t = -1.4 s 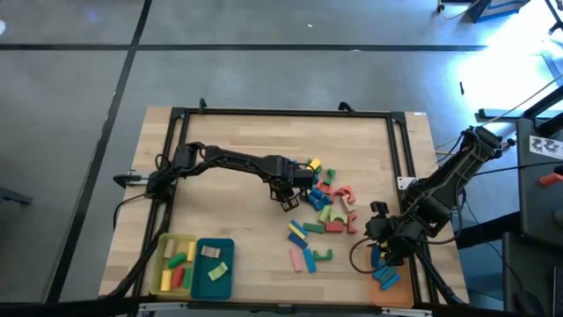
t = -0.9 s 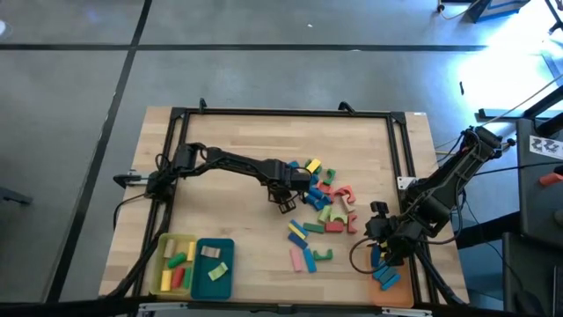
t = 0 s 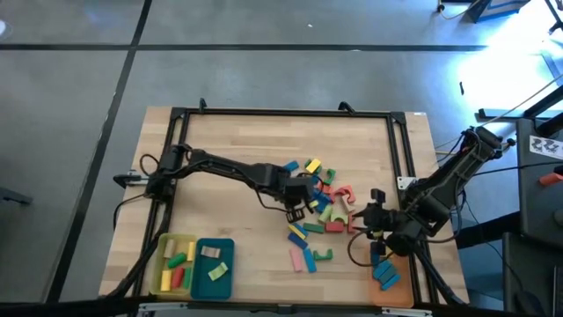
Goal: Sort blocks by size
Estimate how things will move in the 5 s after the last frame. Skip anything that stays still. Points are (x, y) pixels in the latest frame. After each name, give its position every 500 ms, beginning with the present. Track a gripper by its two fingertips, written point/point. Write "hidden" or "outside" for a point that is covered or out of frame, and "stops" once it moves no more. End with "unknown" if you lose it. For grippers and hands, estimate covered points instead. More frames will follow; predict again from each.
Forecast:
small green block: hidden hidden hidden (343, 223) (361, 251) (383, 268) (389, 267) stops
robot's left gripper: (298, 197)/(298, 199) (319, 218)/(319, 220) (332, 222)/(332, 225) (334, 221)/(334, 225) (334, 221)/(333, 231) (327, 221)/(327, 232) (311, 220)/(309, 230) (300, 236)/(297, 246) (304, 257)/(297, 264) (301, 258)/(294, 264) (299, 257)/(295, 261)
robot's right gripper: (352, 226)/(353, 216) (343, 222)/(344, 212) (340, 227)/(340, 216) (340, 224)/(340, 219) (355, 252)/(354, 249) (397, 265)/(395, 260) (393, 264)/(392, 257) (388, 261)/(387, 254) (385, 262)/(384, 255) (384, 263)/(383, 256) (376, 260)/(375, 253)

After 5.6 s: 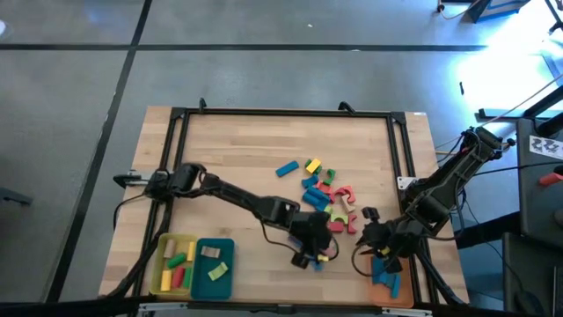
pink rectangular block: (329, 250) (343, 241) (347, 238) (349, 237) (351, 236) (354, 235) (355, 232) (355, 232) (356, 242) (379, 254) (383, 270)
robot's left gripper: (327, 249)/(325, 254) (344, 242)/(342, 248) (346, 238)/(345, 244) (346, 239)/(345, 244) (348, 239)/(349, 244) (349, 239)/(350, 244) (352, 239)/(353, 243) (351, 240)/(352, 244) (349, 238)/(349, 246) (334, 220)/(333, 231) (321, 205)/(319, 216)
robot's right gripper: (360, 254)/(357, 246) (352, 247)/(348, 239) (355, 251)/(350, 243) (355, 251)/(351, 243) (352, 247)/(349, 239) (351, 244)/(348, 236) (349, 241)/(346, 233) (351, 240)/(349, 234) (354, 245)/(353, 241) (387, 260)/(385, 256) (396, 262)/(394, 256)

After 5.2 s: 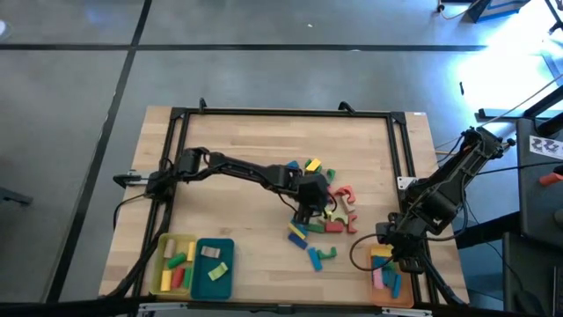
pink rectangular block: (378, 277) (384, 290) stops
robot's left gripper: (319, 198)/(317, 209) (308, 196)/(306, 206) (308, 199)/(306, 205) (302, 199)/(301, 206) (245, 216)/(245, 223) (206, 249)/(208, 257) (174, 268)/(176, 277) (167, 260)/(171, 271) (168, 256)/(174, 267) (192, 241)/(199, 253) (215, 225)/(220, 237)
robot's right gripper: (395, 262)/(394, 255) (388, 257)/(387, 250) (378, 249)/(377, 241) (364, 235)/(364, 227) (346, 235)/(345, 227) (337, 228)/(337, 221) (331, 230)/(331, 222) (331, 230)/(330, 222) (333, 238)/(333, 231) (337, 251)/(337, 244) (331, 263)/(330, 256)

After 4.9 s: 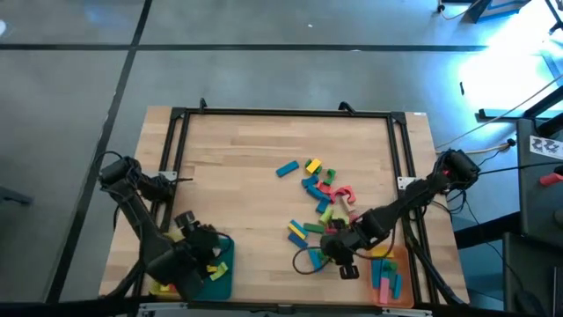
green arch block: (326, 254) (326, 254) hidden hidden hidden (282, 257) (243, 251) (223, 251) (219, 250) (220, 253) (220, 256)
robot's left gripper: (209, 228)/(215, 240) (234, 222)/(237, 235) (238, 219)/(241, 232) (238, 219)/(241, 232) (241, 222)/(243, 235) (243, 207)/(244, 221) (236, 186)/(238, 199) (236, 180)/(239, 193) (237, 181)/(240, 194) (240, 183)/(243, 196) (240, 182)/(245, 195)
robot's right gripper: (331, 262)/(329, 254) (327, 259)/(326, 251) (327, 260)/(325, 252) (326, 258)/(325, 251) (326, 254)/(325, 252) (283, 260)/(282, 257) (239, 258)/(239, 256) (218, 256)/(218, 253) (219, 255)/(217, 247) (220, 255)/(218, 245) (238, 254)/(236, 244)

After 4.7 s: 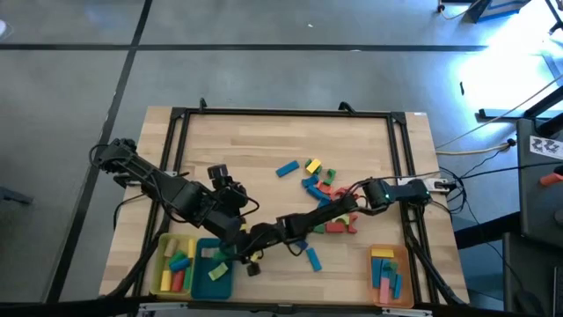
dark blue rectangular block: (297, 240) (297, 240) (297, 240) (297, 240) (297, 240) (297, 240) (298, 240) (300, 239) (303, 240) (320, 241) (339, 241)
robot's left gripper: (240, 183)/(243, 196) (243, 180)/(247, 193) (250, 172)/(254, 185) (281, 182)/(283, 194) (301, 201)/(301, 212) (301, 237)/(297, 249) (299, 239)/(295, 250) (300, 237)/(297, 248) (300, 237)/(298, 244) (321, 240)/(320, 246) (339, 239)/(338, 244)
robot's right gripper: (224, 258)/(222, 249) (262, 247)/(258, 238) (304, 236)/(301, 226) (339, 213)/(339, 203) (349, 210)/(350, 201) (344, 213)/(345, 204) (342, 214)/(343, 205) (341, 215)/(342, 205) (343, 218)/(344, 209) (351, 212)/(350, 202) (351, 219)/(350, 209)

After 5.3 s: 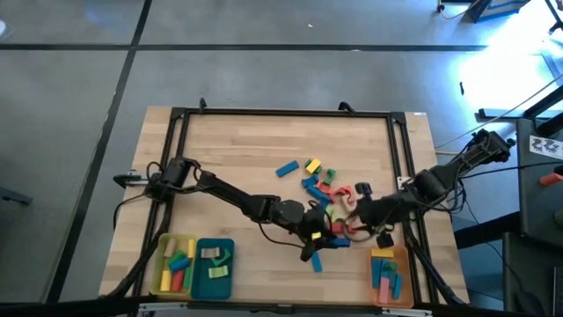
dark blue rectangular block: (340, 242) (343, 232) (345, 230) (346, 240) (358, 251) (372, 262) (377, 268) stops
robot's left gripper: (338, 240)/(337, 246) (342, 231)/(341, 236) (343, 230)/(342, 235) (343, 229)/(341, 236) (341, 226)/(340, 236) (342, 220)/(340, 231) (340, 221)/(338, 232) (341, 221)/(340, 233) (337, 227)/(336, 238) (333, 221)/(332, 232) (331, 221)/(331, 232)
robot's right gripper: (352, 230)/(348, 220) (352, 237)/(348, 227) (345, 233)/(343, 224) (346, 236)/(345, 233) (383, 260)/(381, 255) (388, 261)/(387, 256) (389, 263)/(387, 254) (388, 263)/(385, 254) (369, 252)/(368, 243) stops

